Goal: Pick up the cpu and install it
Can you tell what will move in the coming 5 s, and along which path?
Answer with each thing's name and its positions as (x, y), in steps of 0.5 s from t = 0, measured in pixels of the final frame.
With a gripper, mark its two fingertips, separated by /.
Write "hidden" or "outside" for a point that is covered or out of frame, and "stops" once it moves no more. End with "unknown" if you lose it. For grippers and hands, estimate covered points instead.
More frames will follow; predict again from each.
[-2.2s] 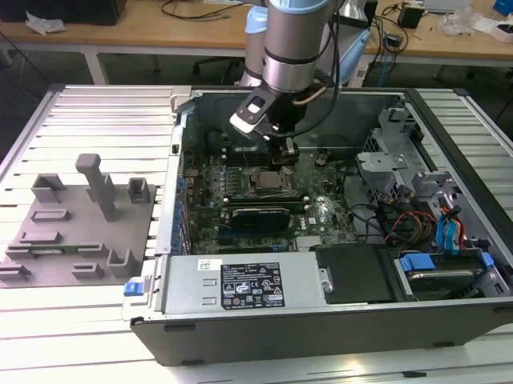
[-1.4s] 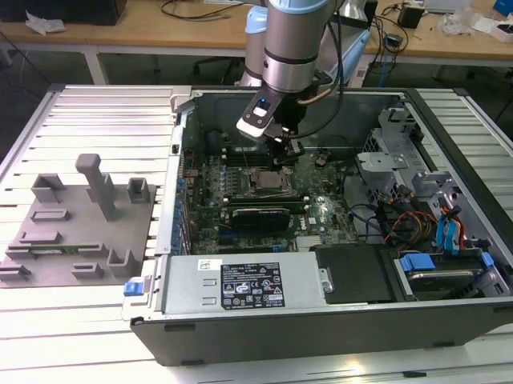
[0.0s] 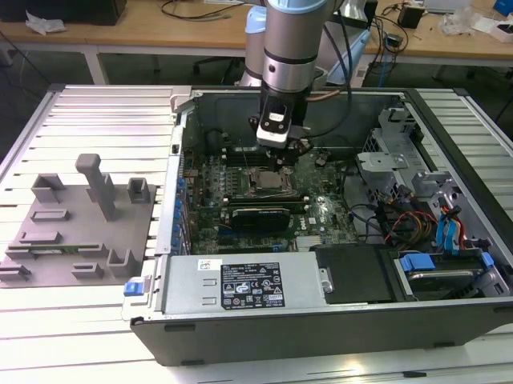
gripper: (275, 170)/(275, 170) (275, 170)/(275, 170) (276, 170)/(275, 170) (276, 170)/(276, 170) (276, 170)/(276, 170) (276, 170)/(276, 170) (277, 170)/(276, 170) (277, 170)/(276, 170) (275, 171)/(274, 171) (267, 172)/(267, 172) (263, 174)/(262, 174)

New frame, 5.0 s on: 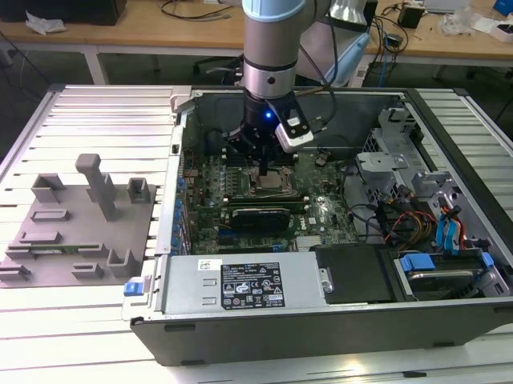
gripper: (263, 174)/(262, 174) (259, 177)/(259, 177) (258, 178)/(257, 178) (256, 180)/(256, 180) stops

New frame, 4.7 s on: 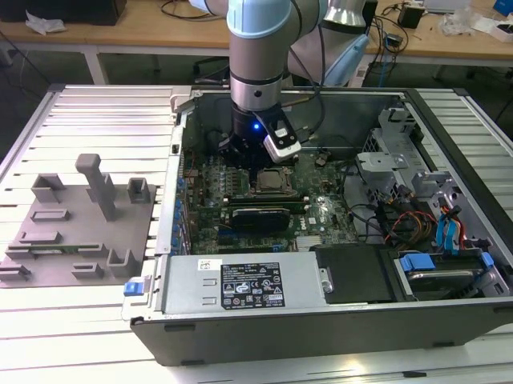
gripper: (253, 182)/(252, 182) (253, 183)/(252, 183) (253, 182)/(252, 182) (253, 181)/(253, 181) (253, 177)/(253, 177) (256, 175)/(255, 175) (265, 175)/(265, 175) (272, 175)/(271, 175) (274, 174)/(273, 174) (274, 170)/(274, 170) (275, 168)/(274, 168)

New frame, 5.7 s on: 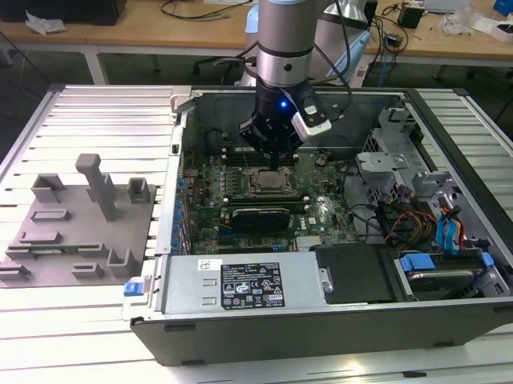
gripper: (273, 168)/(273, 168) (273, 168)/(273, 168) (273, 168)/(272, 168) (269, 167)/(268, 167) (265, 167)/(265, 167) (257, 168)/(257, 168) (251, 168)/(250, 168) (251, 167)/(250, 167) (251, 163)/(251, 163) (248, 162)/(248, 162) (240, 162)/(240, 162)

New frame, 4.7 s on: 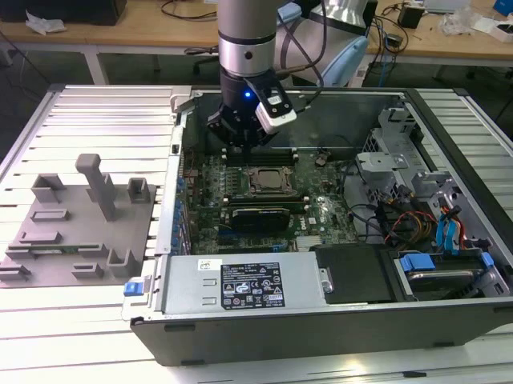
thin metal CPU socket lever: (244, 156) (244, 156) (244, 156) (244, 156) (244, 156) (245, 156) (245, 156) (252, 157) (260, 159) (265, 160) (265, 160)
gripper: (246, 162)/(246, 162) (239, 162)/(238, 162) (236, 159)/(236, 159) (235, 155)/(235, 155) (234, 152)/(234, 152) (234, 150)/(233, 150) (234, 148)/(233, 148) (240, 148)/(240, 148) (249, 148)/(248, 148) (255, 149)/(255, 149) (256, 149)/(256, 149)

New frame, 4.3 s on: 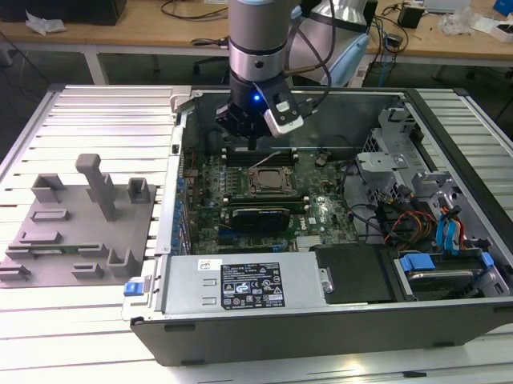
gripper: (252, 148)/(252, 148) (256, 149)/(256, 149) (257, 150)/(257, 150) (259, 153)/(258, 153) (260, 155)/(259, 155) (261, 156)/(261, 156) (267, 158)/(266, 158) stops

